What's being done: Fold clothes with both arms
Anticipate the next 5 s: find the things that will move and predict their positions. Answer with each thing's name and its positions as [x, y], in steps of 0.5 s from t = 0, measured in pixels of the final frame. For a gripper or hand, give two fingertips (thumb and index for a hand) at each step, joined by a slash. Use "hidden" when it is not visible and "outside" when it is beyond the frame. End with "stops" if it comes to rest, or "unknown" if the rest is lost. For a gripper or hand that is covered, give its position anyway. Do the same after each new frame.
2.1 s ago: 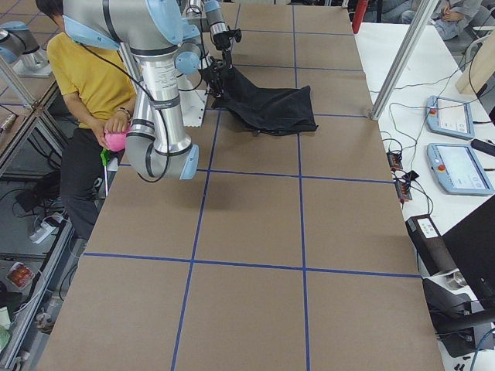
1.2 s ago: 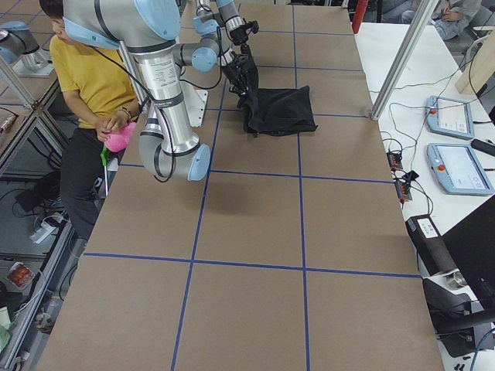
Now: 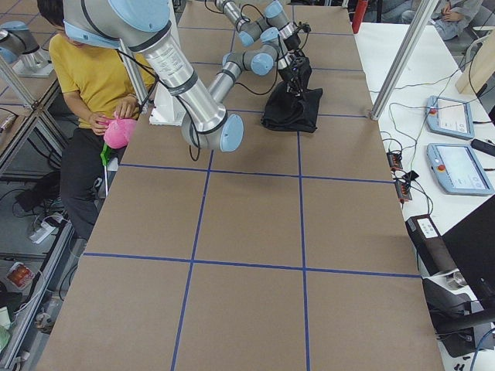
black garment: [292, 102] [296, 104] [300, 105] stops
hand on the left: [111, 119]/[108, 126] [111, 125]/[108, 134] [112, 130]/[109, 141] [108, 128]/[112, 140] [113, 132]/[114, 144] [117, 137]/[115, 149] [118, 135]/[115, 146] [116, 130]/[114, 141] [115, 129]/[114, 140] [114, 129]/[113, 139] [114, 128]/[111, 136]
hand on the right: [117, 111]/[121, 118] [117, 115]/[120, 124] [118, 118]/[120, 130] [124, 117]/[122, 126] [124, 119]/[124, 127] stops
robot's left gripper: [306, 70]/[307, 70] [320, 78]/[321, 78] [327, 85]/[328, 86] [326, 71]/[327, 77] [316, 62]/[313, 68] [315, 61]/[312, 67] [314, 61]/[312, 67] [314, 61]/[311, 67] [314, 61]/[311, 67] [313, 59]/[310, 65] [310, 57]/[307, 62]
robot's right gripper: [301, 98]/[301, 99] [308, 106]/[308, 106] [312, 107]/[311, 108] [318, 94]/[314, 103] [298, 90]/[294, 101] [294, 96]/[294, 104] [303, 103]/[303, 107] [302, 101]/[302, 102] [316, 112]/[316, 112] [338, 122]/[338, 122] [339, 112]/[339, 113]

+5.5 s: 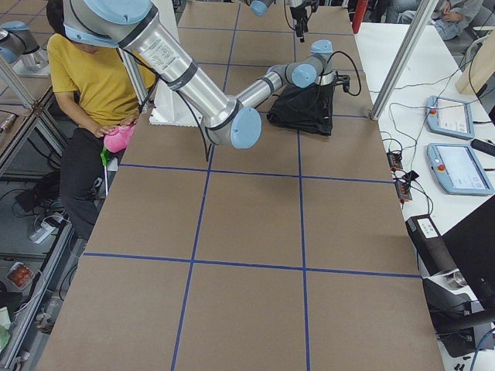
pink plush toy: [118, 138] [118, 138] [119, 138] [120, 139] [119, 138] [118, 134] [118, 131] [118, 130] [118, 129] [116, 125] [112, 121]
hand on the left: [113, 128]/[109, 133] [115, 126]/[110, 132] [118, 128]/[114, 133] [122, 130]/[117, 136] [119, 125]/[115, 135] [110, 114]/[108, 131] [108, 115]/[108, 127] [107, 114]/[107, 124] [107, 111]/[106, 121] [103, 113]/[107, 128] [97, 117]/[109, 139]
hand on the right: [123, 122]/[124, 128] [117, 119]/[120, 126] [119, 121]/[122, 128] [122, 123]/[124, 130] [122, 122]/[125, 129] [119, 118]/[124, 126] [120, 115]/[123, 122] [119, 111]/[120, 118] [114, 106]/[116, 115] [113, 103]/[114, 110] [114, 101]/[115, 107]
robot's left gripper: [305, 34]/[302, 43] [299, 9]/[297, 19] outside/[287, 1] outside outside stops
robot's right gripper: [326, 114]/[326, 121] [306, 132]/[309, 146] [291, 174]/[295, 194] [262, 222]/[265, 246] [244, 238]/[244, 264] [244, 240]/[243, 266] [246, 237]/[246, 263] [248, 233]/[248, 259] [249, 228]/[250, 254] stops

